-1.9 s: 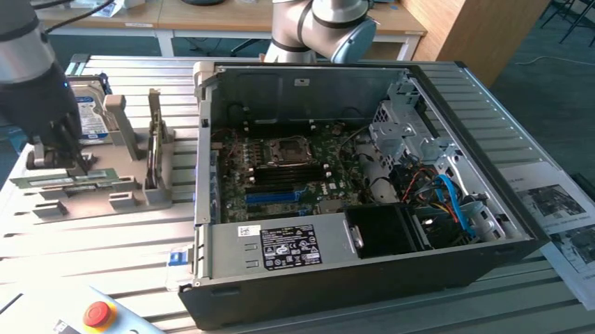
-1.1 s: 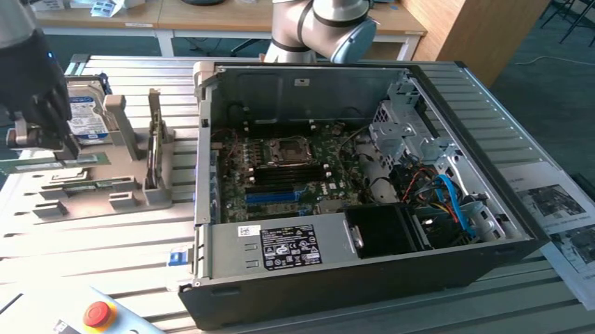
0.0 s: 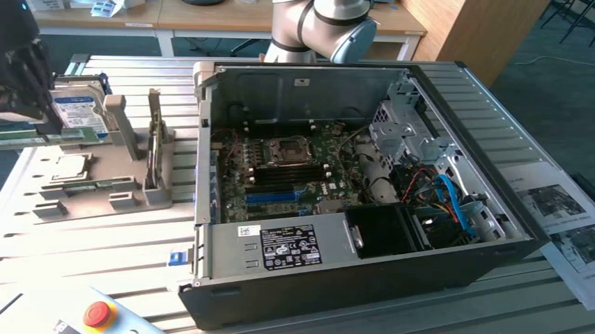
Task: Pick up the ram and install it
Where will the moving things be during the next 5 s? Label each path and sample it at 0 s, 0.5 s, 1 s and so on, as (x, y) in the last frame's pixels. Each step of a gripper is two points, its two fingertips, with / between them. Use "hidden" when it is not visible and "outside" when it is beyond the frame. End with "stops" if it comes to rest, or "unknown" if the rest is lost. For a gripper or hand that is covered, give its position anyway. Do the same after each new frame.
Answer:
green RAM stick: (36, 138) (28, 126) (20, 113) (13, 103) (10, 100) (14, 99) (22, 99) (35, 99) (50, 99) (65, 99) (80, 99)
gripper: (55, 133)/(54, 134) (47, 121)/(47, 122) (39, 109)/(38, 110) (30, 96)/(30, 97) (29, 94)/(28, 95) (31, 94)/(31, 94) (41, 93)/(41, 94) (54, 94)/(54, 94) (70, 94)/(69, 95) (86, 94)/(86, 95) (103, 94)/(103, 95)

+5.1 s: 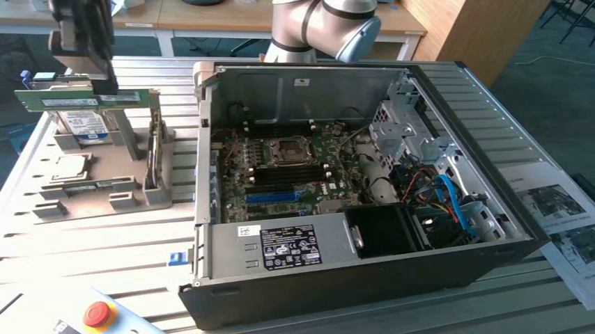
green RAM stick: (83, 99) (99, 100) (115, 100) (131, 100) (146, 100) (160, 100) (172, 101) (185, 101) (198, 101) (210, 102) (223, 103)
gripper: (107, 94)/(107, 95) (124, 95)/(124, 95) (140, 95)/(140, 96) (154, 95)/(154, 96) (167, 95)/(167, 96) (179, 96)/(179, 96) (192, 96)/(192, 97) (205, 96)/(205, 97) (218, 97)/(218, 97) (231, 97)/(231, 98) (243, 97)/(243, 98)

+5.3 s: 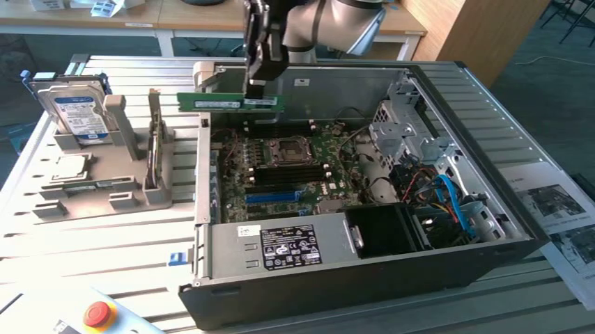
green RAM stick: (231, 103) (244, 104) (256, 104) (266, 105) (277, 106) (288, 107) (289, 107) (289, 105) (288, 103) (292, 104) (296, 105)
gripper: (251, 98)/(251, 98) (264, 98)/(264, 99) (276, 99)/(276, 100) (286, 100)/(287, 100) (299, 101)/(299, 101) (309, 101)/(309, 102) (309, 101)/(310, 102) (309, 100)/(309, 101) (308, 98)/(309, 98) (309, 97)/(309, 98) (313, 98)/(314, 99)

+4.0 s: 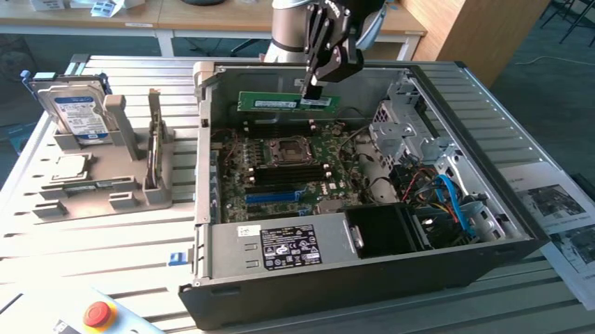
green RAM stick: (288, 103) (292, 104) (296, 105) (300, 106) (304, 106) (303, 104) (302, 99) stops
gripper: (308, 98)/(309, 98) (309, 97)/(309, 98) (313, 98)/(314, 99) (319, 99)/(319, 99) (322, 99)/(322, 100) (322, 99)/(322, 100) (319, 93)/(319, 94) stops

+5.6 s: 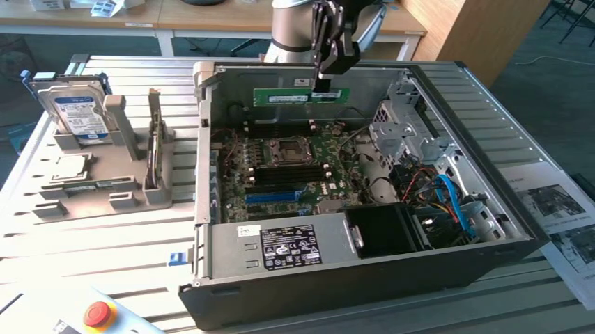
green RAM stick: (301, 96) (301, 97) (300, 102) (299, 108) (299, 106) (299, 105) (298, 104) (298, 102) (297, 102) (297, 104) (297, 109)
gripper: (318, 91)/(318, 91) (318, 91)/(318, 92) (317, 96)/(317, 97) (316, 101)/(316, 102) (316, 102)/(316, 103) (314, 98)/(314, 98) (314, 96)/(314, 97) (314, 96)/(314, 97) (314, 96)/(314, 97) (313, 98)/(313, 98) (312, 103)/(312, 103)

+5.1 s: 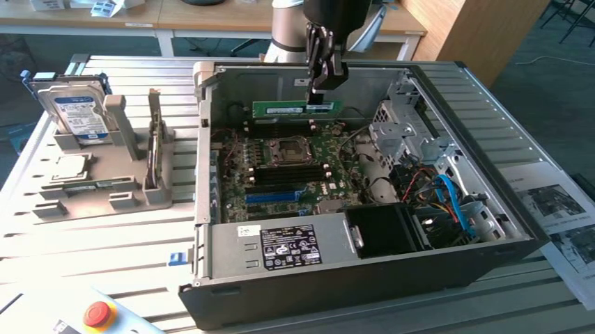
green RAM stick: (297, 109) (296, 114) (295, 119) (294, 123) (294, 127) (293, 131) (293, 135) (292, 139) (292, 143) (292, 148) (292, 152)
gripper: (312, 104)/(312, 104) (311, 108)/(311, 109) (310, 113)/(310, 114) (309, 118)/(309, 118) (309, 122)/(309, 123) (308, 126)/(308, 127) (307, 132)/(307, 133) (306, 136)/(306, 137) (305, 140)/(305, 141) (304, 144)/(304, 145) (304, 148)/(304, 149)

